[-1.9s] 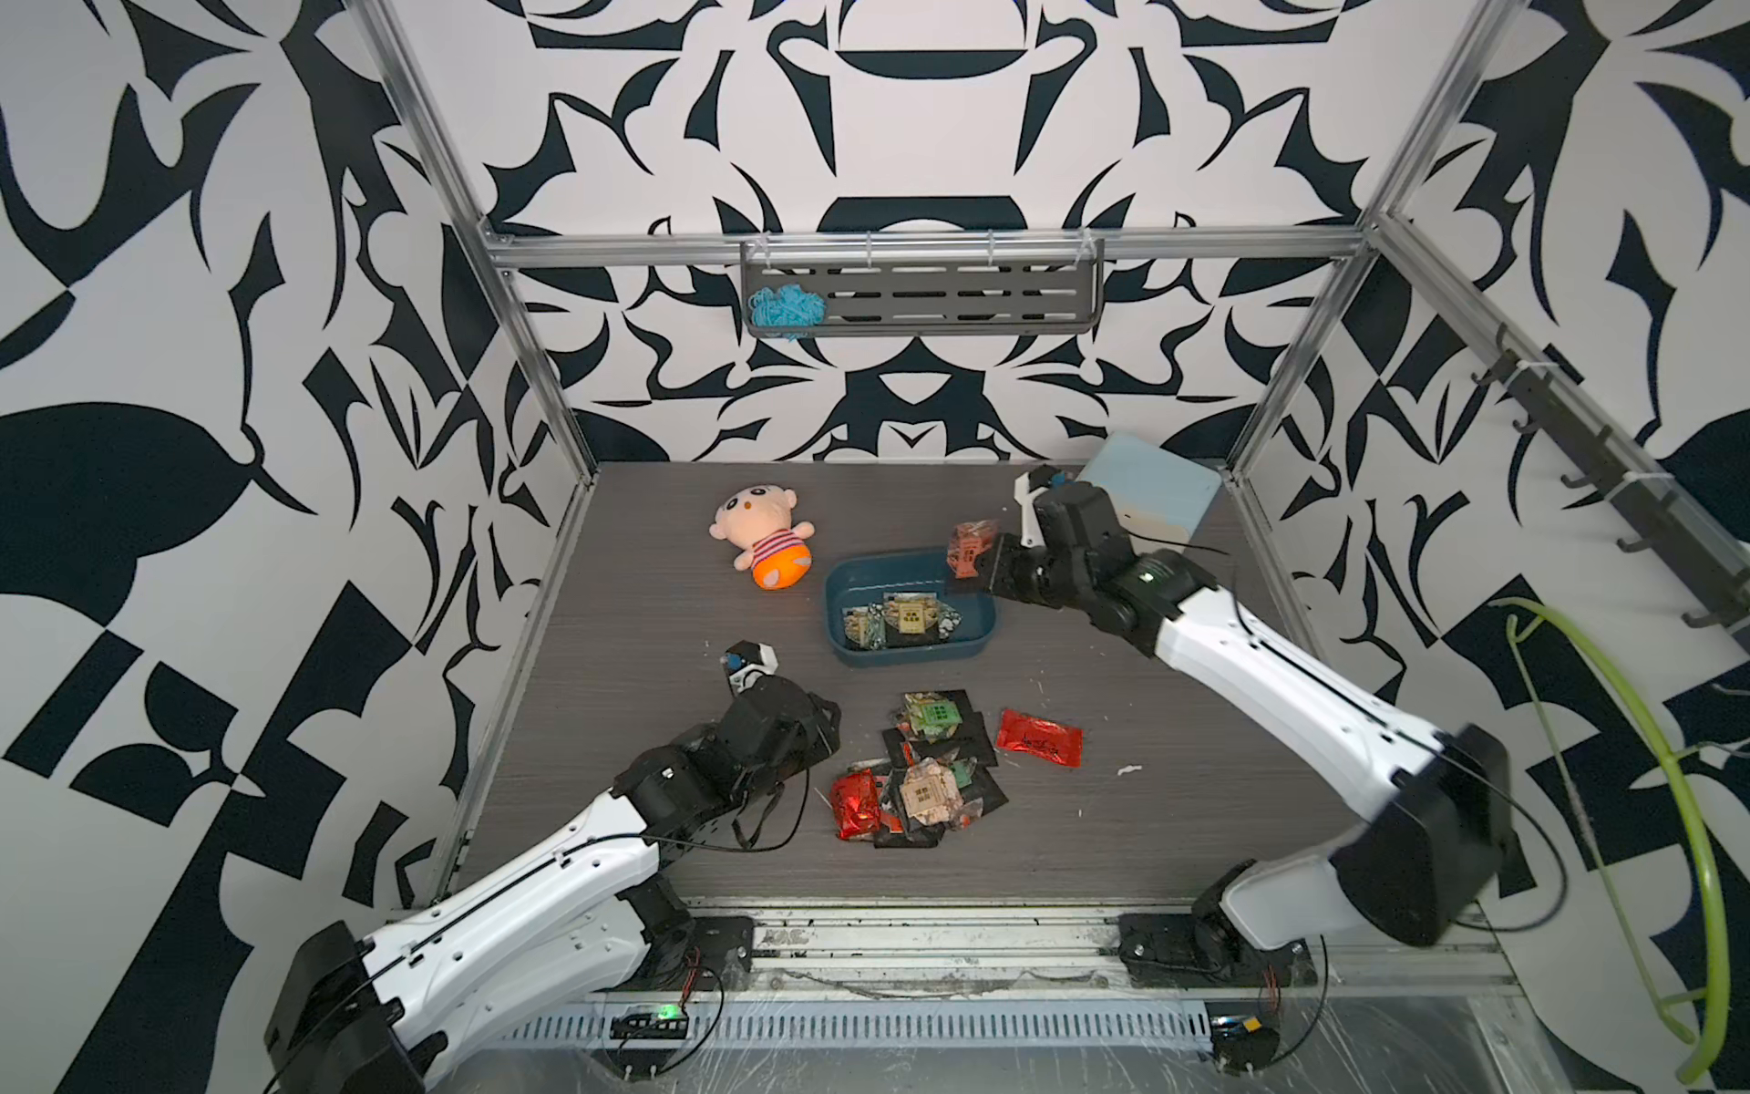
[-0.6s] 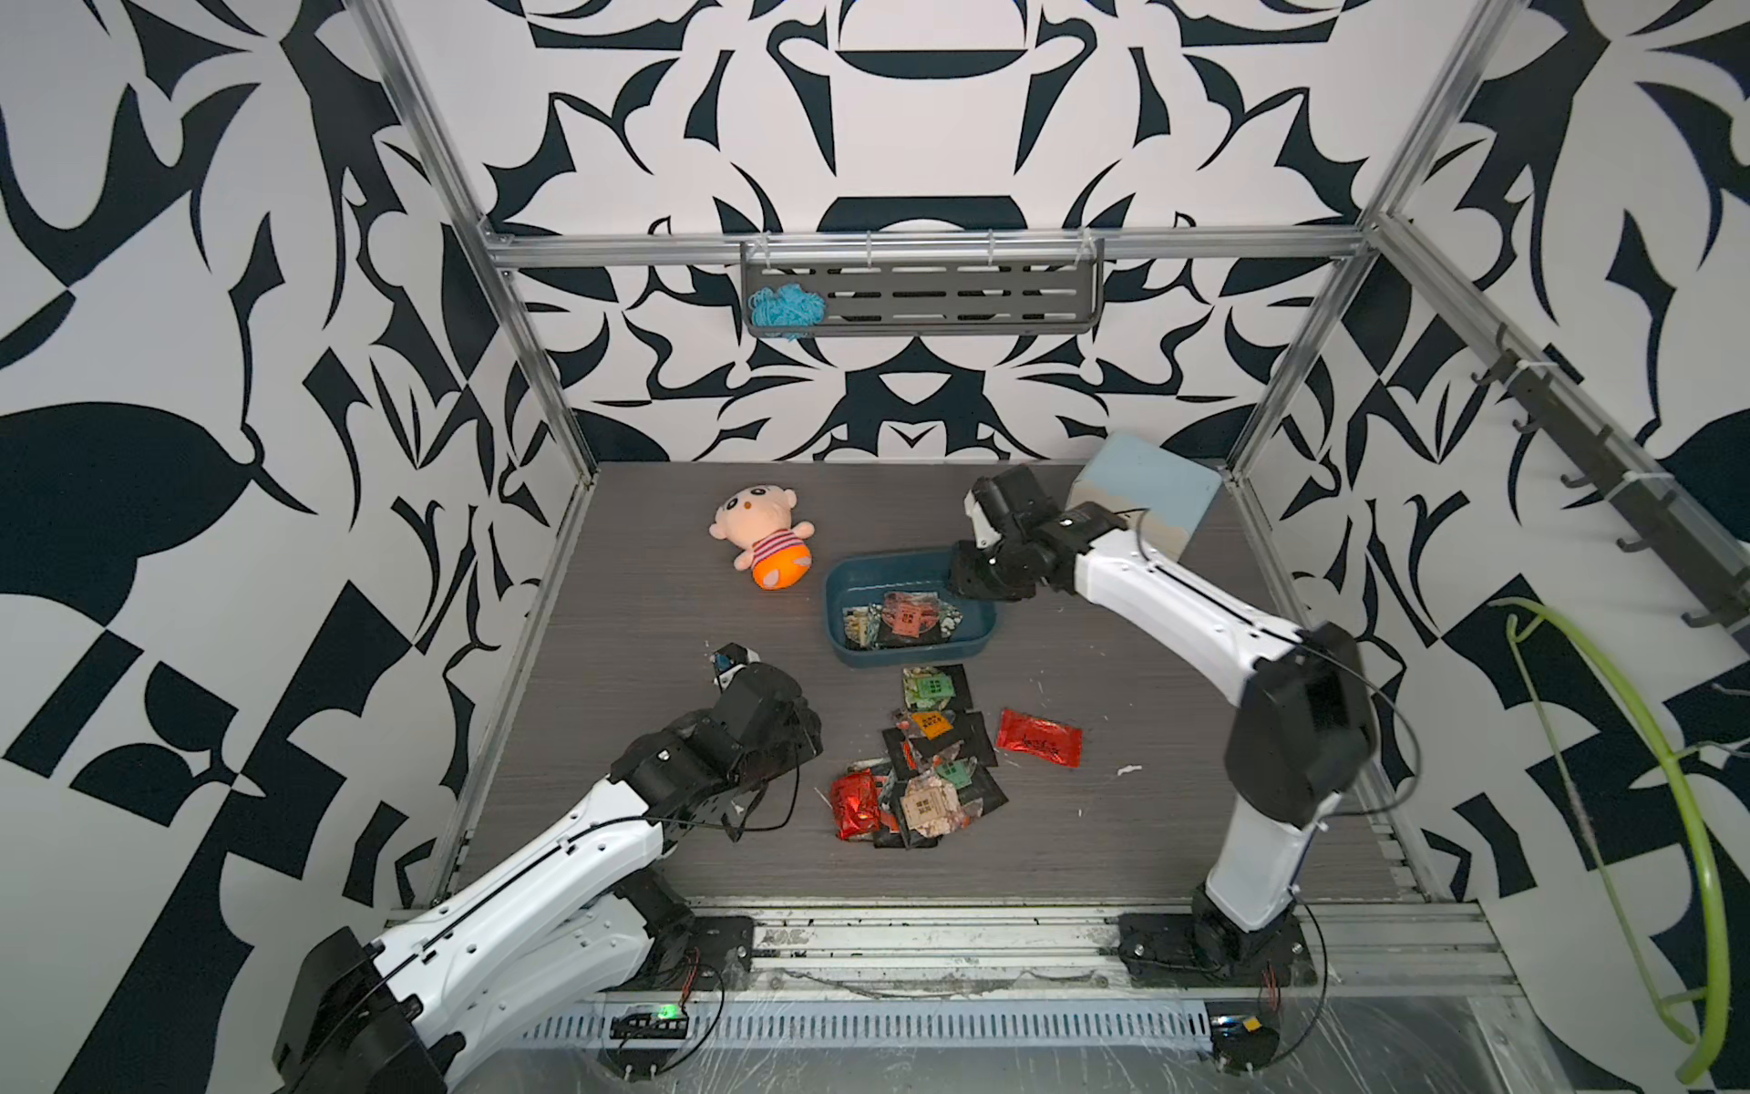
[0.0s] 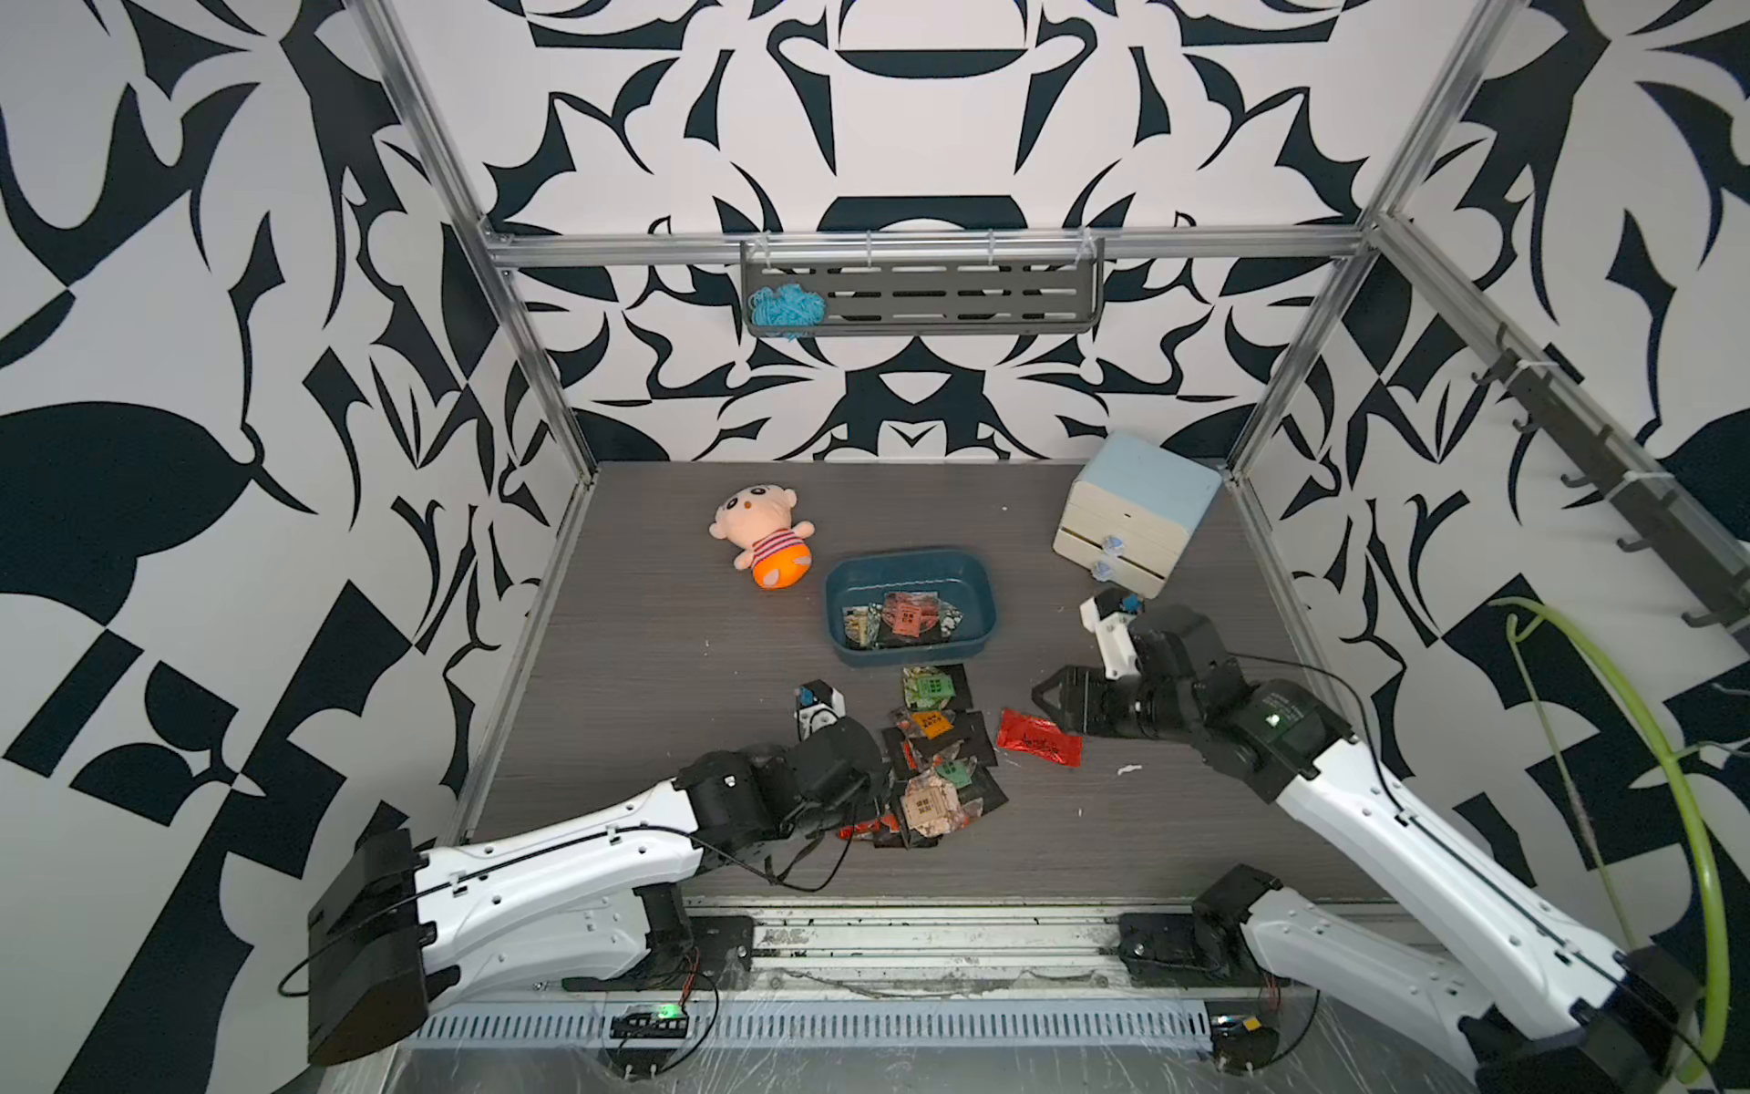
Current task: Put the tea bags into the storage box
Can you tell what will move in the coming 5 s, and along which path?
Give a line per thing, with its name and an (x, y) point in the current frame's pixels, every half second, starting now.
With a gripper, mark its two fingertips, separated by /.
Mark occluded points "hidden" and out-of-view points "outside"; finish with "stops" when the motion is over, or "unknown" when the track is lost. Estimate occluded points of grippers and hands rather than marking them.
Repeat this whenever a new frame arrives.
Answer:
tea bag with beige label: (932, 801) (932, 801) (932, 801) (932, 801) hidden hidden hidden hidden (960, 793) (1016, 775) (1040, 660)
left gripper: (891, 777)/(886, 804) (943, 785)/(935, 815) (954, 787)/(947, 813) (960, 788)/(954, 812) (956, 789)/(951, 814) (953, 792)/(949, 815) (951, 793)/(949, 815) (951, 793)/(949, 815) (948, 786)/(943, 811) (921, 771)/(916, 798) (881, 755)/(873, 782)
right gripper: (1034, 689)/(1042, 717) (984, 779)/(995, 807) (972, 781)/(983, 809) (961, 782)/(972, 810) (954, 784)/(963, 808) (955, 787)/(961, 805) (956, 788)/(961, 803) (953, 788)/(958, 801) (972, 788)/(975, 801) (1037, 778)/(1040, 792) (1058, 671)/(1061, 685)

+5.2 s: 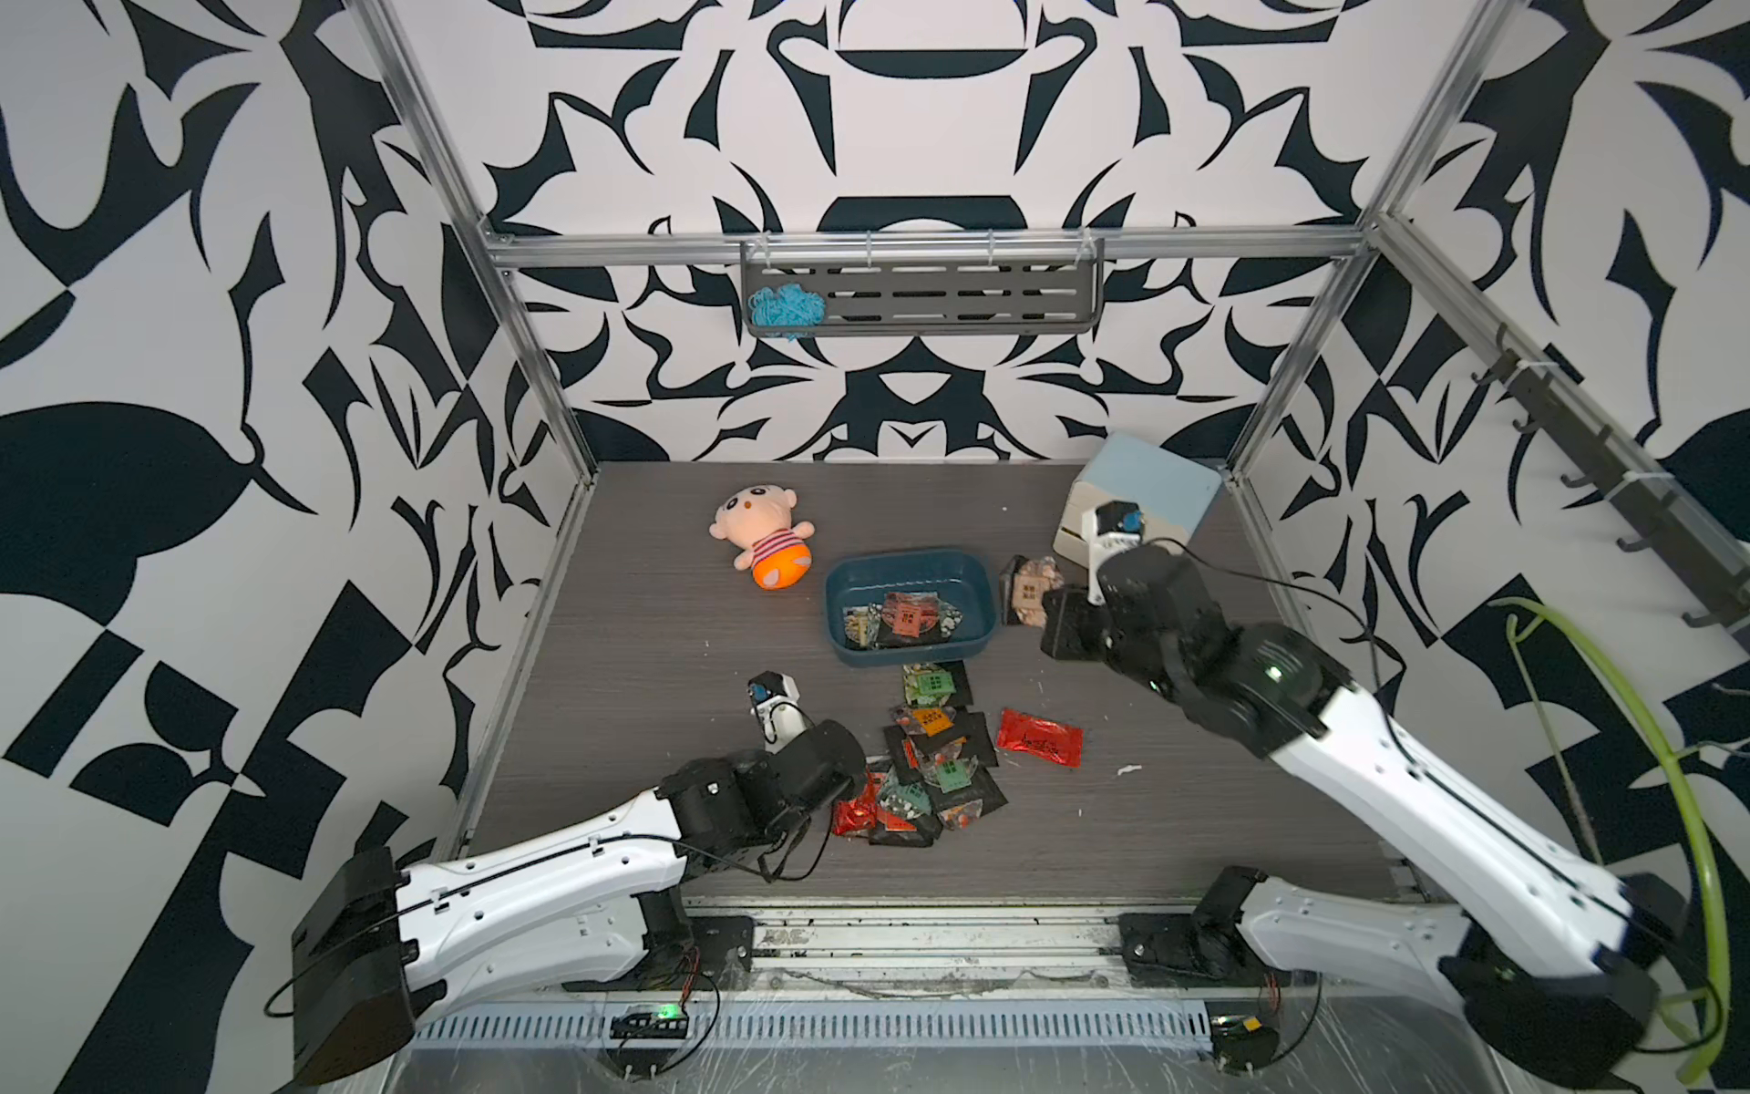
tea bag with beige label: (1031, 591) (981, 601) (931, 611) stops
left gripper: (864, 749)/(856, 777) (842, 739)/(835, 768) (819, 730)/(814, 759) (810, 730)/(807, 760) (825, 737)/(820, 767) (889, 748)/(883, 778) (936, 756)/(930, 785) (965, 763)/(957, 790) stops
right gripper: (1047, 604)/(1050, 618) (995, 599)/(999, 612) (943, 594)/(948, 606) (950, 580)/(958, 602) (1031, 586)/(1041, 613) (1045, 681)/(1055, 708) (1023, 744)/(1033, 770) (993, 771)/(1001, 796) stops

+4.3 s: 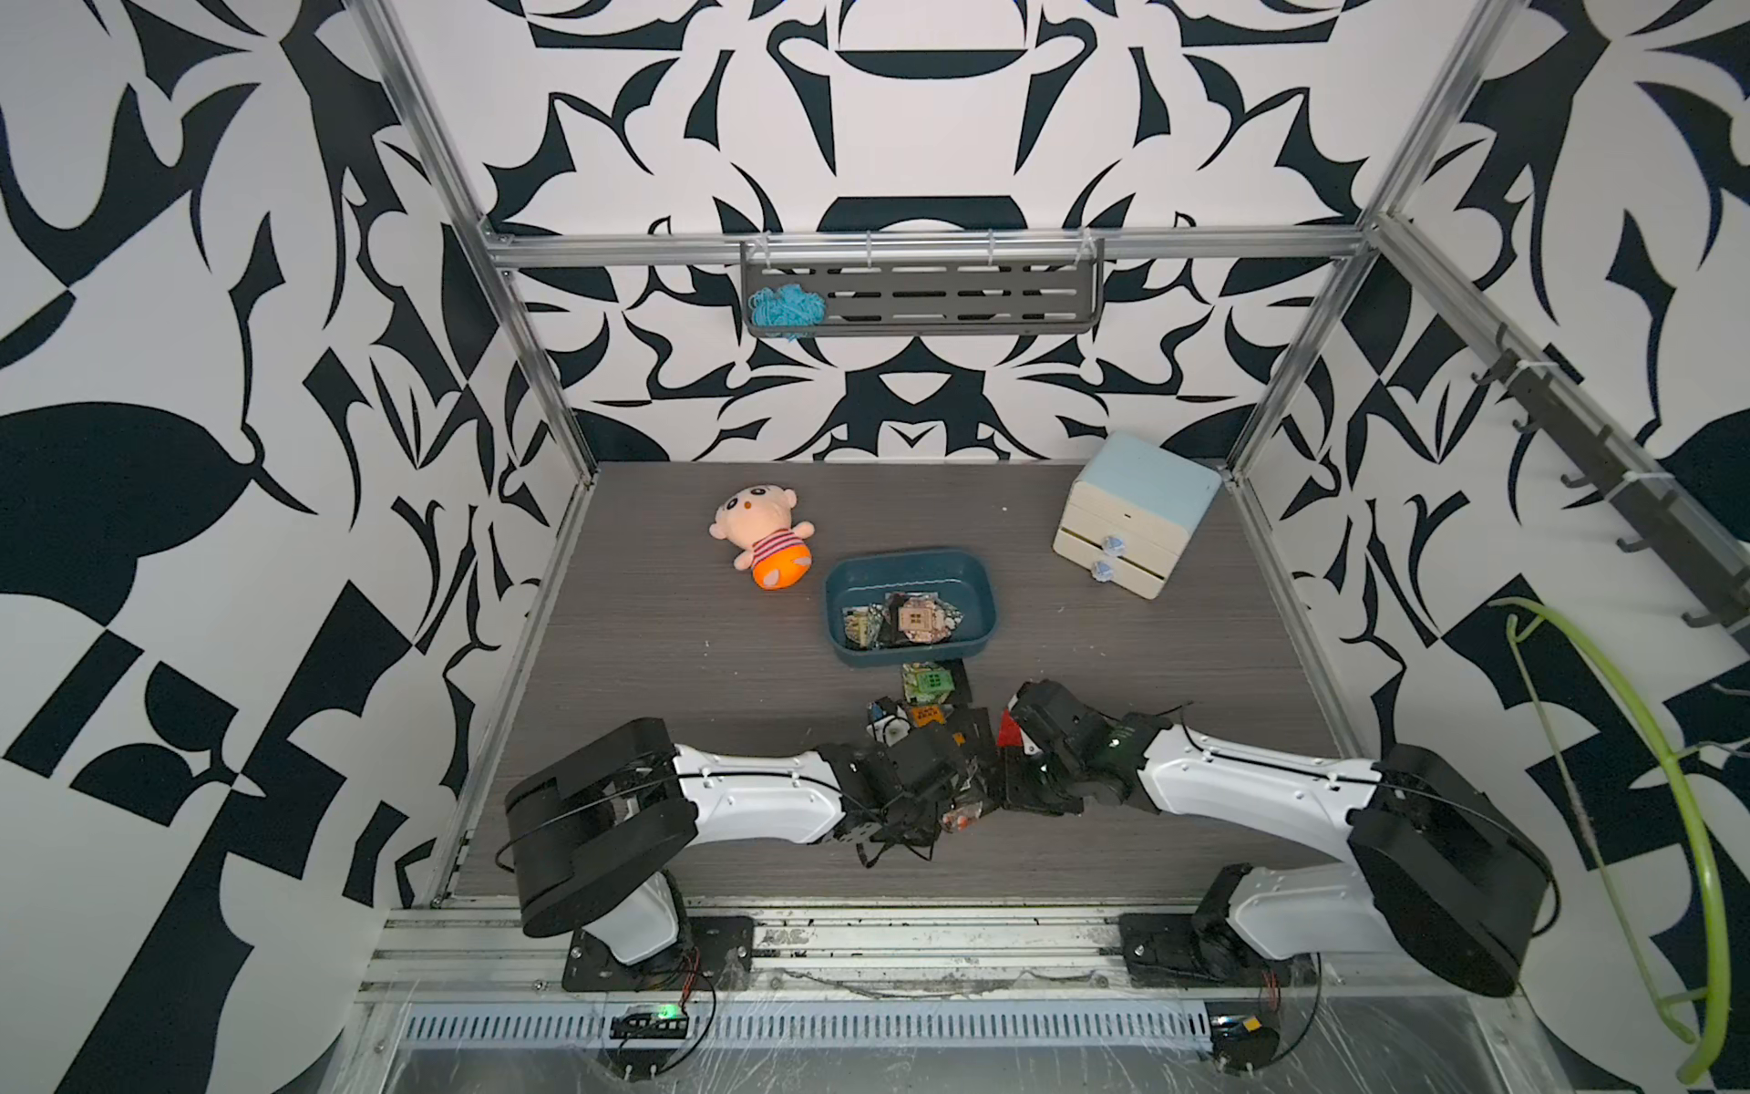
tea bag with orange label: (965, 799) (973, 798) (982, 797) (990, 796) (1002, 711) (1015, 625) (984, 571) (906, 579) (888, 614) (899, 627) (900, 629)
left gripper: (960, 766)/(954, 793) (958, 764)/(952, 791) (956, 762)/(949, 790) (954, 760)/(946, 788) (913, 755)/(905, 783) (872, 750)/(864, 779) (836, 746)/(827, 775) (815, 742)/(808, 770) (812, 738)/(807, 769) (814, 736)/(811, 766) (850, 736)/(845, 766)
right gripper: (987, 777)/(993, 793) (997, 779)/(1002, 795) (1007, 782)/(1011, 797) (1017, 785)/(1020, 799) (1025, 707)/(1026, 721) (1032, 629)/(1033, 643) (996, 572)/(997, 585) (917, 565)/(919, 579) (898, 587)/(904, 604) (942, 578)/(950, 603) (1065, 612)/(1078, 641)

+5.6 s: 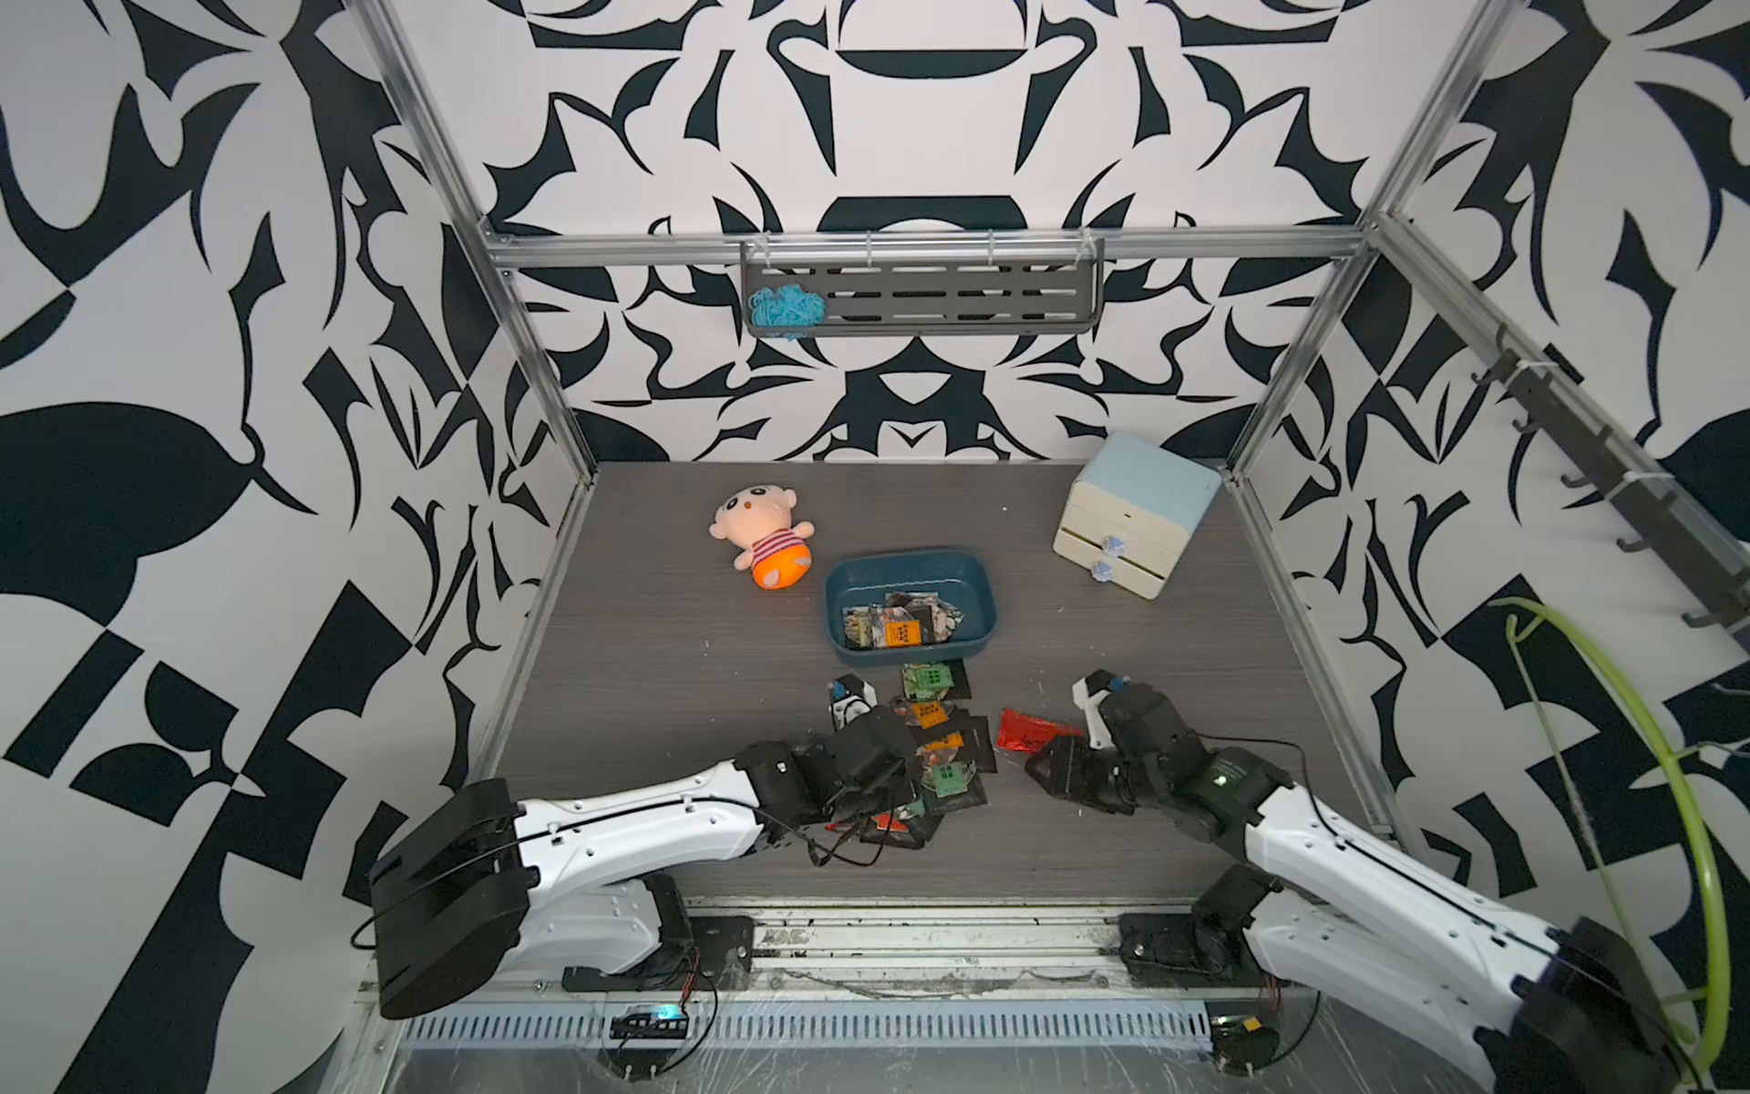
tea bag with green label: (949, 782) (949, 782) (949, 782) (949, 782) (963, 777) (982, 771) (1030, 738) (1044, 661) (1021, 580) (945, 597) (903, 618)
left gripper: (919, 752)/(913, 782) (942, 757)/(934, 787) (948, 760)/(940, 790) (949, 760)/(941, 790) (945, 758)/(937, 788) (941, 755)/(932, 785) (931, 751)/(923, 781) (893, 744)/(885, 774) (843, 737)/(835, 767) (820, 743)/(814, 771) (810, 741)/(805, 770)
right gripper: (1025, 760)/(1039, 785) (987, 779)/(1000, 801) (975, 782)/(986, 804) (969, 784)/(976, 800) (985, 783)/(989, 796) (1006, 779)/(1009, 793) (1053, 754)/(1056, 768) (1064, 681)/(1065, 694) (1039, 597)/(1039, 611) (967, 600)/(969, 614) (935, 604)/(942, 624)

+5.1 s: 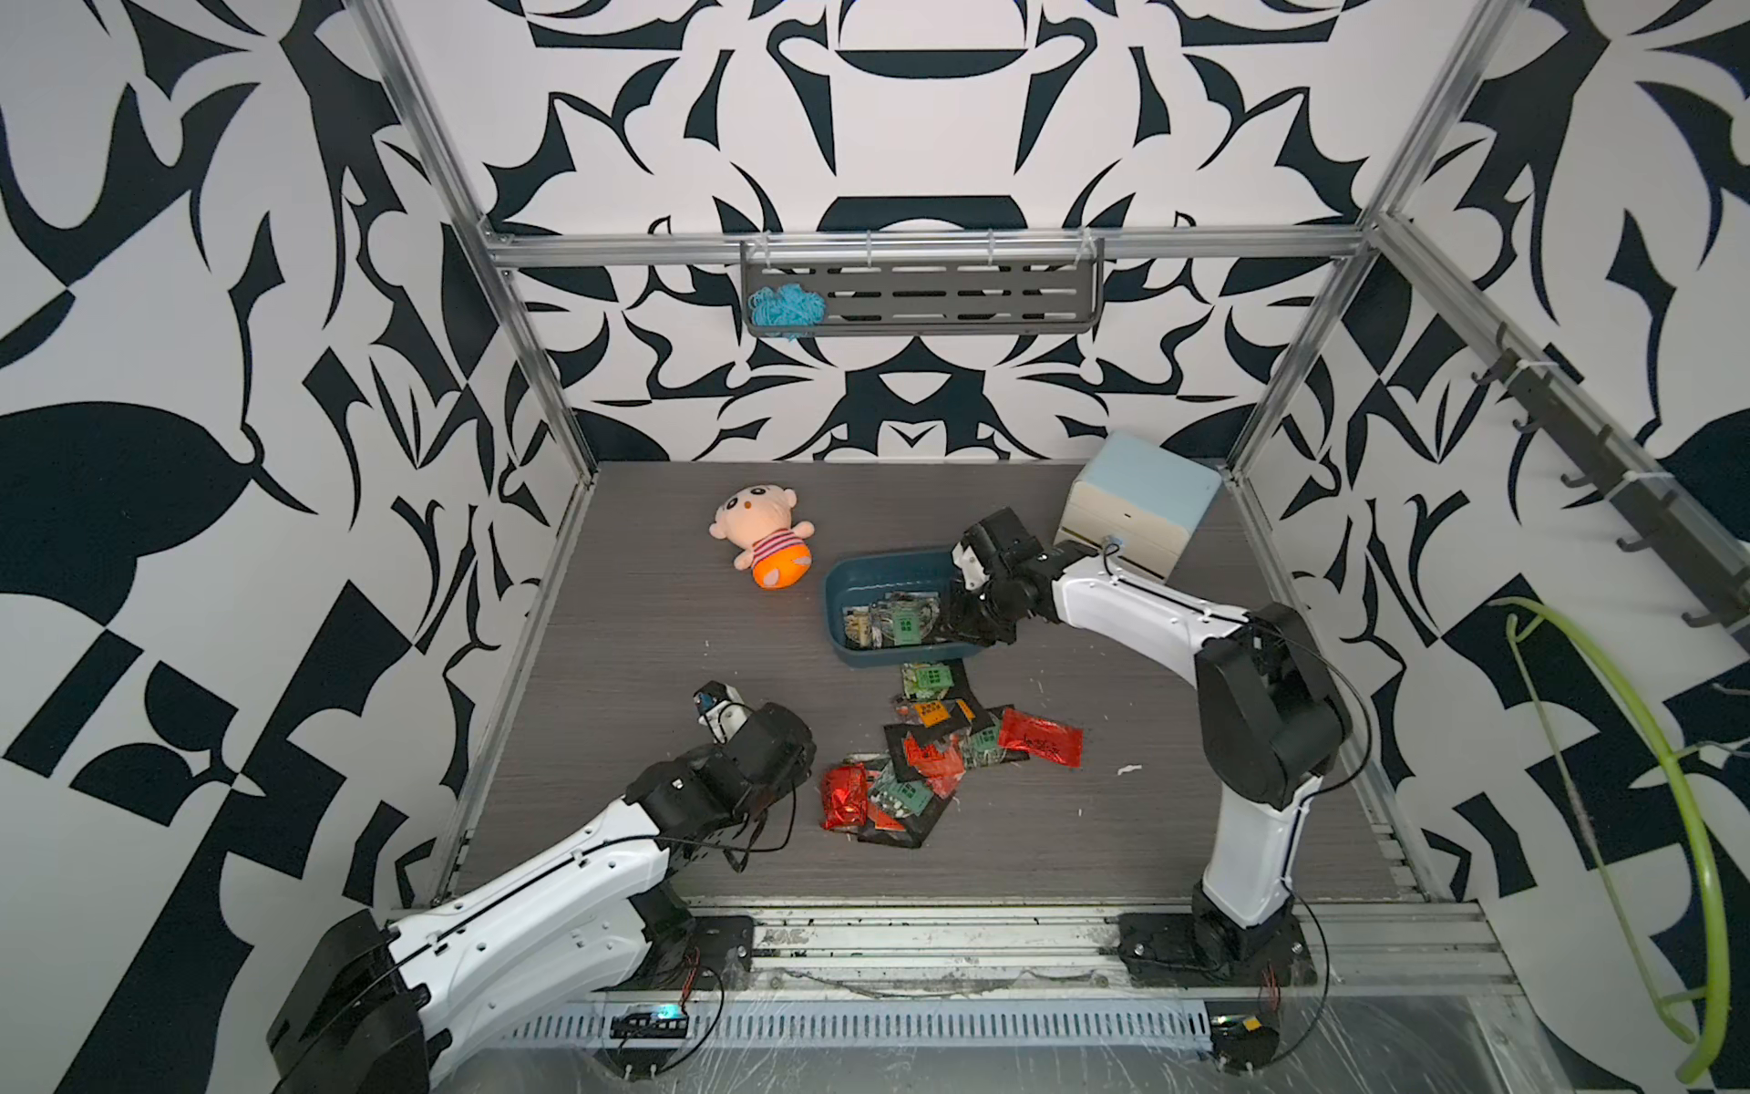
left gripper: (812, 738)/(807, 769) (849, 740)/(842, 770) (883, 770)/(875, 800) (902, 799)/(894, 829) (911, 801)/(905, 829) (916, 804)/(911, 831) (916, 807)/(911, 834) (926, 805)/(921, 831) (935, 802)/(929, 826) stops
right gripper: (941, 604)/(949, 629) (1015, 634)/(1027, 662) (1005, 708)/(1019, 737) (951, 779)/(965, 807) stops

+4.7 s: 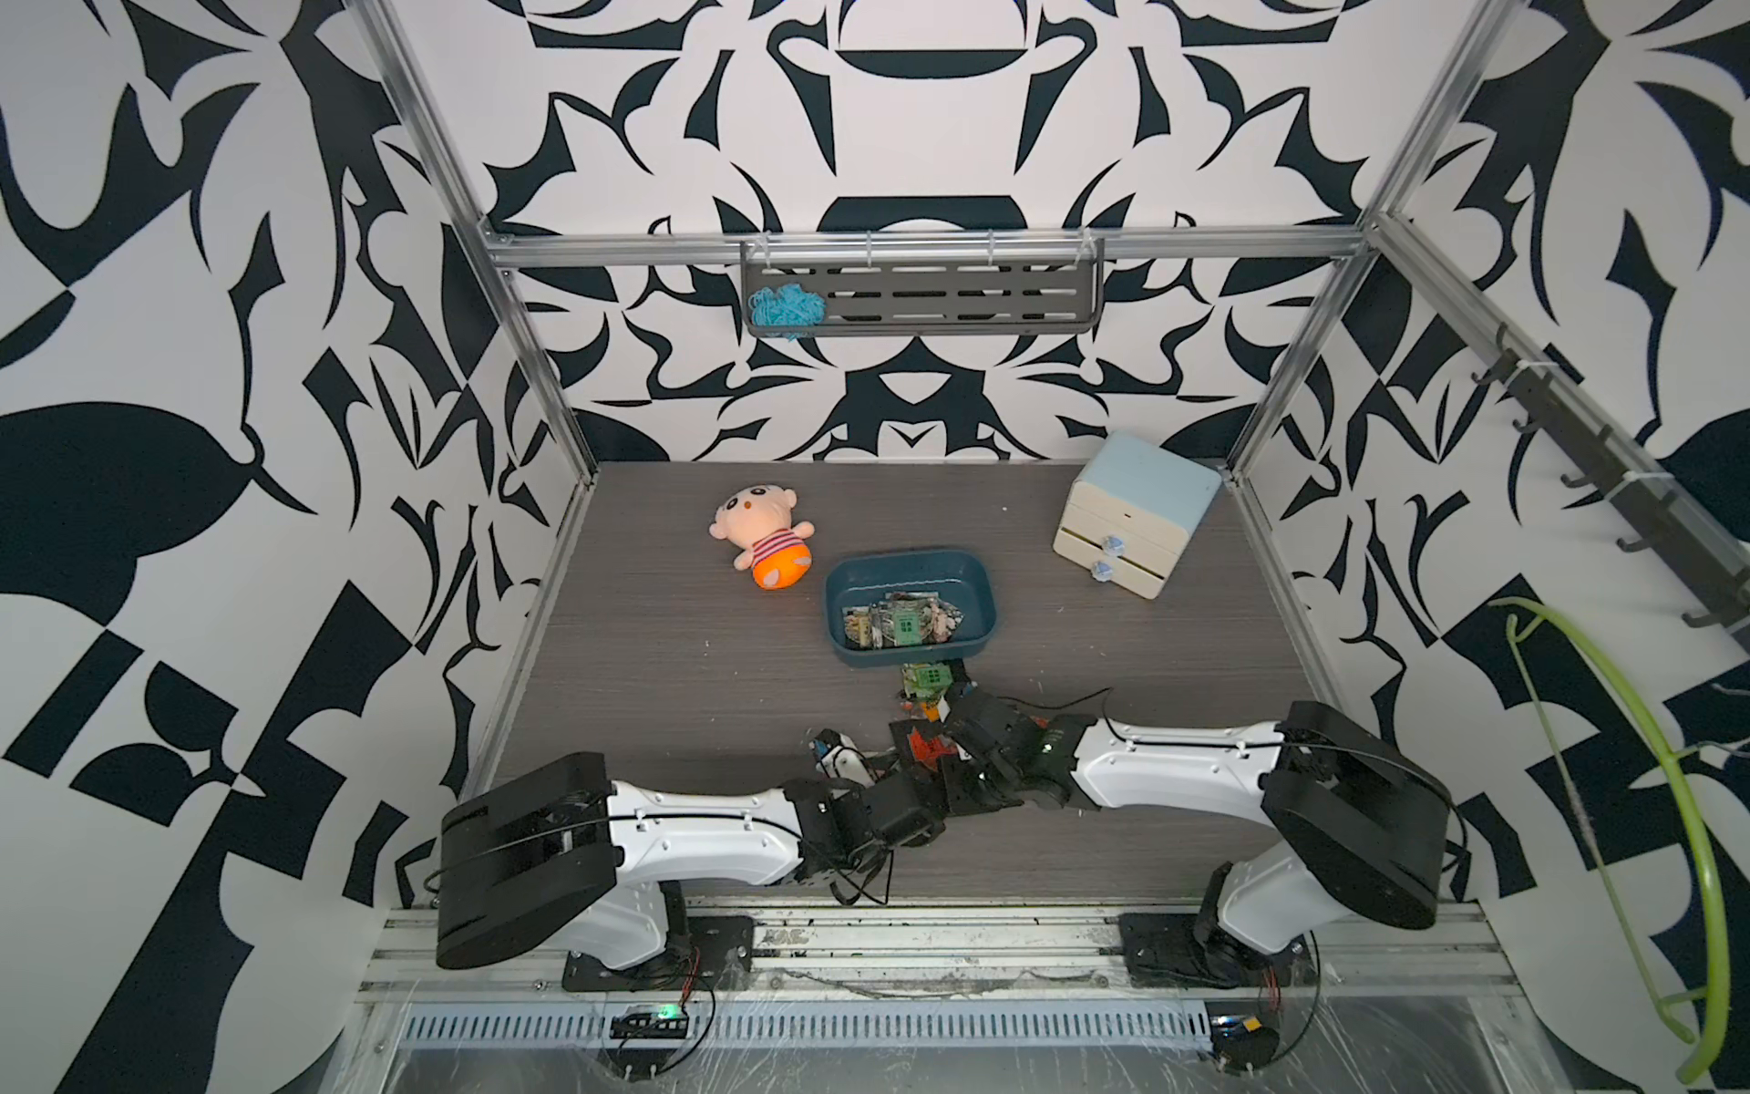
tea bag with teal label: hidden hidden hidden hidden hidden hidden (935, 810) (924, 723) (908, 616) stops
left gripper: (943, 796)/(938, 818) (945, 796)/(940, 816) (946, 796)/(941, 815) (943, 797)/(938, 816) (942, 799)/(936, 818) (943, 798)/(938, 817) (940, 786)/(934, 804) (913, 697)/(909, 712) (889, 591)/(886, 604) (912, 582)/(905, 596) (891, 584)/(882, 612)
right gripper: (935, 779)/(946, 807) (945, 776)/(956, 803) (946, 778)/(957, 807) (942, 782)/(953, 812) (943, 782)/(954, 812) (953, 782)/(963, 812) (1001, 759)/(1011, 790) (1046, 727)/(1055, 758) (1060, 721)/(1069, 751) stops

